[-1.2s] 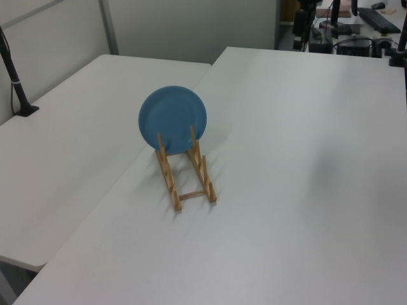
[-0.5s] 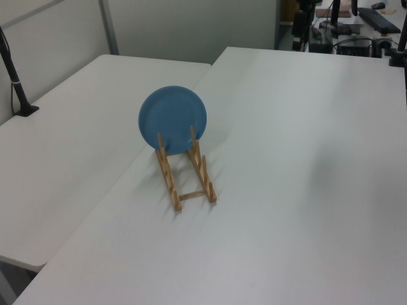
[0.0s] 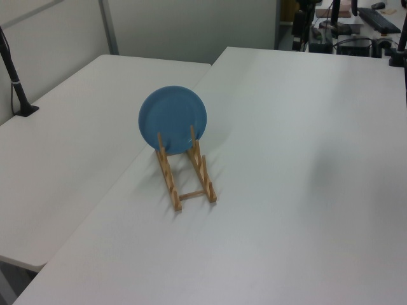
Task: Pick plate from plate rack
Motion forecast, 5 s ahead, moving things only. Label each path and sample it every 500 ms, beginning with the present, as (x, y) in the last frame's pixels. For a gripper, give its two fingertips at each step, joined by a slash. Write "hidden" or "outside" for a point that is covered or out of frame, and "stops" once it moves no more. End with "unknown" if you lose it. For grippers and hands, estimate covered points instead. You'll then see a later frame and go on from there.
blue plate: (172, 119) (172, 119) (172, 119) (172, 119) (172, 119) (172, 119) (172, 119) (171, 118) (168, 109) (182, 104) (217, 135)
gripper: (304, 40)/(296, 50) (304, 40)/(296, 50) (304, 40)/(296, 50) (293, 37)/(288, 49) (250, 37)/(241, 50) (211, 56)/(199, 70) (195, 84)/(185, 96) (187, 93)/(182, 99) (184, 89)/(182, 92) (189, 50)/(186, 51) (228, 49)/(227, 49)

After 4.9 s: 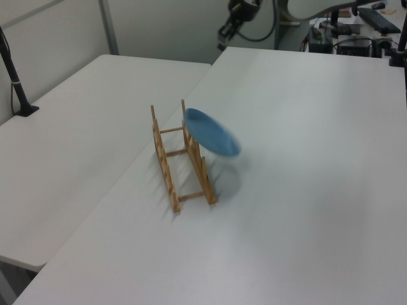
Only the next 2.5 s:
blue plate: (212, 132) (246, 152) (251, 157) stops
gripper: (222, 48)/(221, 49) (243, 48)/(242, 49) (255, 59)/(246, 70) (279, 66)/(268, 81) (282, 68)/(271, 83) (297, 46)/(284, 60)

